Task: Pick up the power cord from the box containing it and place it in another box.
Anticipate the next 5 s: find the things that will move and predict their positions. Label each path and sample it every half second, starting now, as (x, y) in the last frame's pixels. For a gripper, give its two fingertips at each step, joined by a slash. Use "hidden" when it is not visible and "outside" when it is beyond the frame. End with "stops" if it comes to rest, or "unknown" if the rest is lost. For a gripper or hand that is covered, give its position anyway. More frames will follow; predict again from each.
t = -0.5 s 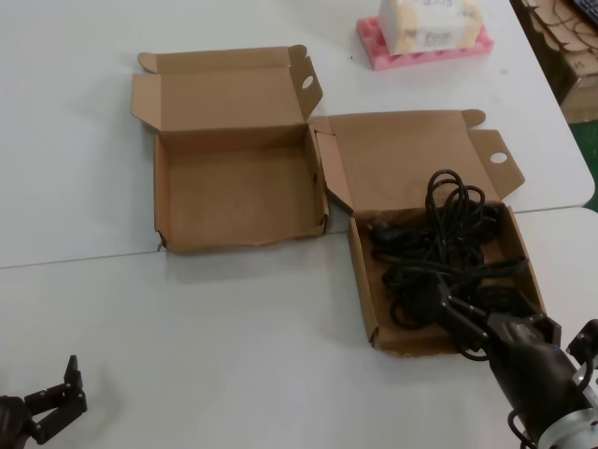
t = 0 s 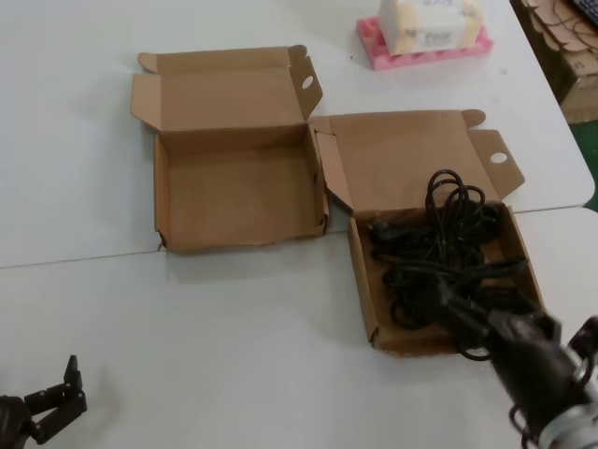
black bundled power cord: (447, 279) (447, 279) (447, 279) (447, 279) (446, 278) (444, 276) (452, 283) (455, 279) (460, 271) (464, 257) (439, 212)
robot's left gripper: outside/(103, 339) outside/(103, 339) (0, 338)/(100, 336) (17, 332)/(89, 330) (40, 326)/(71, 325) (49, 324)/(62, 324) stops
robot's right gripper: (442, 274)/(522, 289) (491, 183)/(565, 210) (462, 250)/(536, 276) (454, 257)/(528, 278) (464, 242)/(522, 265) (475, 241)/(510, 256) (492, 240)/(504, 246) (506, 236)/(514, 240) (514, 226)/(521, 231) (523, 202)/(530, 207) (504, 155)/(510, 160)

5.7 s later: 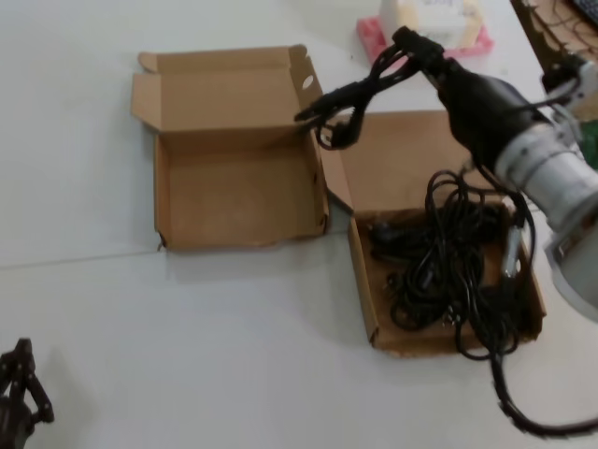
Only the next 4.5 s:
black bundled power cord: (358, 96) (317, 101) (266, 135) (235, 162) (240, 169) (248, 166) stops
robot's left gripper: (51, 324)/(61, 324) (51, 324)/(61, 324) (51, 324)/(61, 324) (51, 324)/(61, 324) (51, 324)/(61, 324) (51, 324)/(61, 324) (51, 324)/(61, 324) (48, 324)/(64, 324) (34, 327)/(76, 326) (12, 334)/(93, 332)
robot's right gripper: (410, 38)/(415, 44) (372, 41)/(376, 49) (294, 99)/(299, 105) (269, 109)/(274, 115) (262, 134)/(278, 150) (274, 138)/(302, 166) (256, 86)/(297, 120) (251, 131)/(297, 161) (258, 190)/(309, 213) (288, 231)/(344, 249)

